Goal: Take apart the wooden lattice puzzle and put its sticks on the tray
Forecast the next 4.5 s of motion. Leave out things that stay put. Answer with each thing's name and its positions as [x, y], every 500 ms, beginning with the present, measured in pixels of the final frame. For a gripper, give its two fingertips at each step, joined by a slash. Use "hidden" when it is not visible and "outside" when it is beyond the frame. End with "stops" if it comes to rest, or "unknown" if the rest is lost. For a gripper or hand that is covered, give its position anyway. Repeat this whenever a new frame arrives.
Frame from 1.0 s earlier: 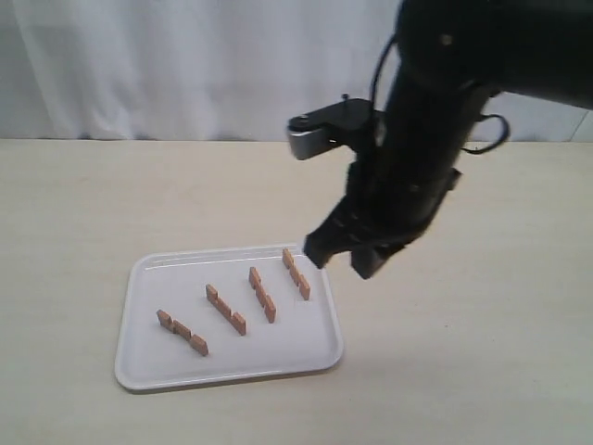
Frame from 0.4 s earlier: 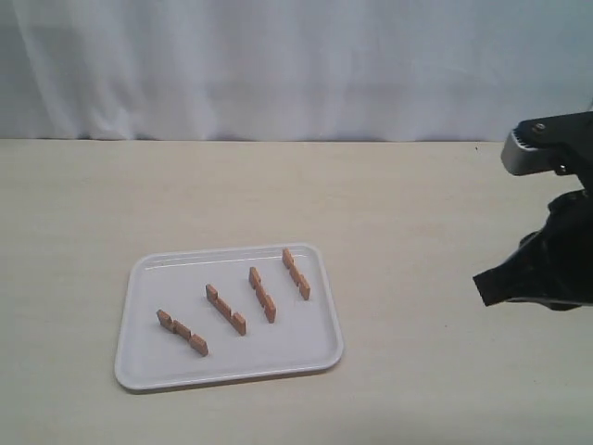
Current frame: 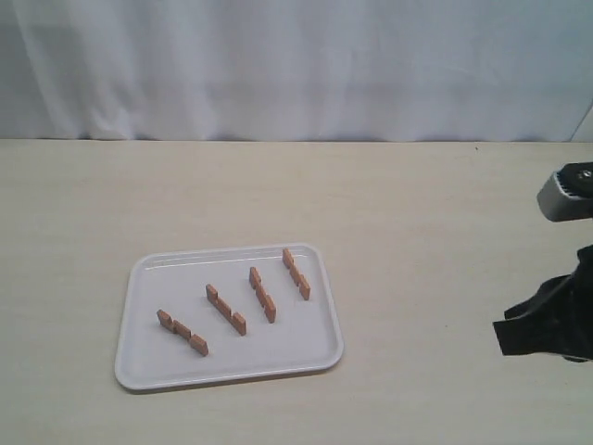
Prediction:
robot's right gripper: [517, 325]/[521, 324] [551, 277]/[555, 276] [565, 336]/[569, 335] outside outside stops

